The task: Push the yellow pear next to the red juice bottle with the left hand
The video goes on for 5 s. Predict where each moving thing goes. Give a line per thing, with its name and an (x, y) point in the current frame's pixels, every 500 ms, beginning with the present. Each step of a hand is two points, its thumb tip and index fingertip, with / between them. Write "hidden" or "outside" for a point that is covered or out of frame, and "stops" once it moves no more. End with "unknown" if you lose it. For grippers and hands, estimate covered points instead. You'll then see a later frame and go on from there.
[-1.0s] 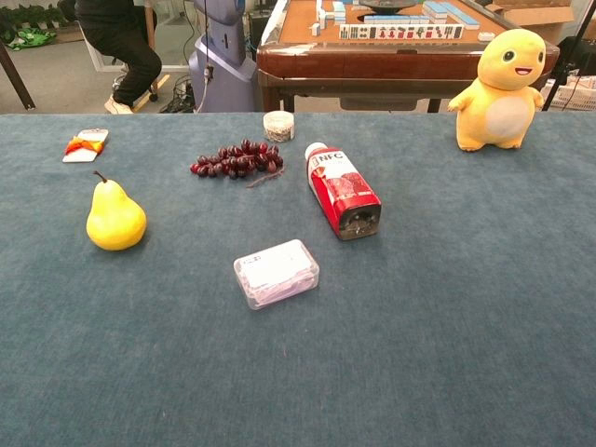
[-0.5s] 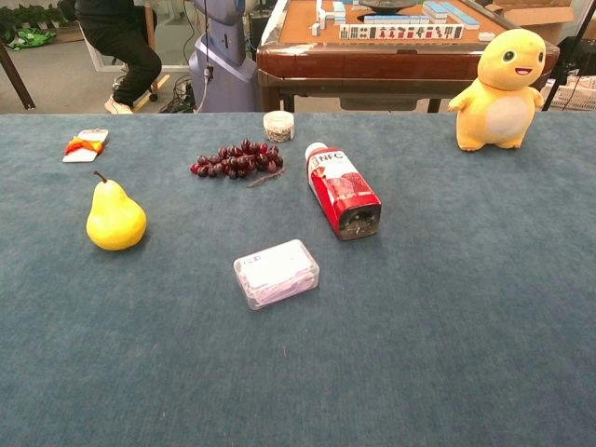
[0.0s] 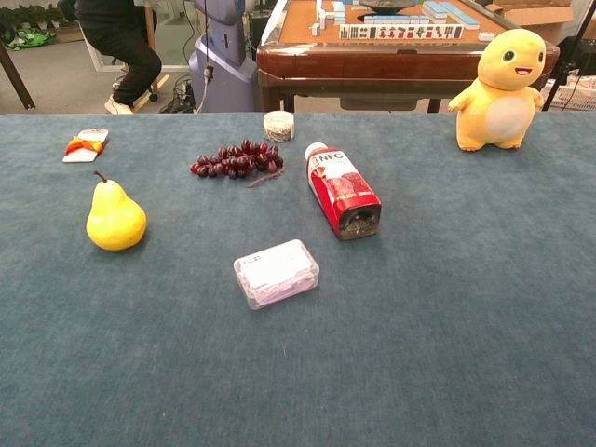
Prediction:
yellow pear: (116, 217) (116, 217) (116, 217) (116, 217) (116, 217) (116, 217) (120, 216) (141, 210) (156, 206) (164, 209) (163, 209)
left robot hand: outside outside (13, 247)/(61, 199) (23, 253)/(71, 211) (34, 256)/(77, 221) (30, 256)/(73, 216) (48, 261)/(90, 221) (79, 262)/(121, 220) (104, 262)/(143, 218) (103, 266)/(144, 223) (86, 261)/(124, 221)

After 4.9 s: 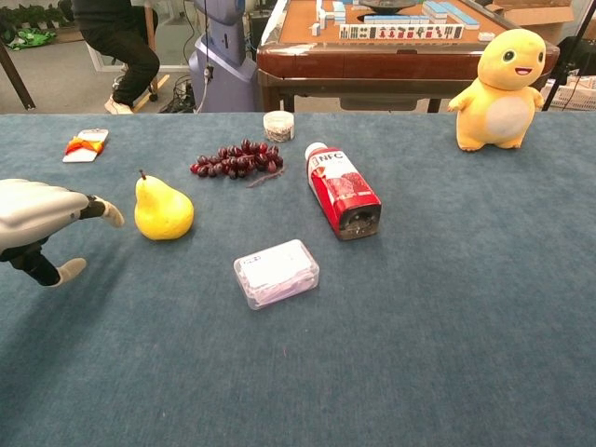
yellow pear: (163, 209) (163, 209) (185, 204) (204, 201) (205, 202) (217, 200) (235, 195) (239, 196) (246, 195) stops
left robot hand: (83, 263)/(121, 223) (100, 252)/(135, 212) (134, 253)/(169, 212) (154, 252)/(187, 209) (135, 248)/(170, 204) (154, 248)/(192, 200) (182, 242)/(222, 194) (187, 251)/(226, 201) (168, 242)/(211, 190) (110, 220)/(155, 164) (0, 182)/(37, 126)

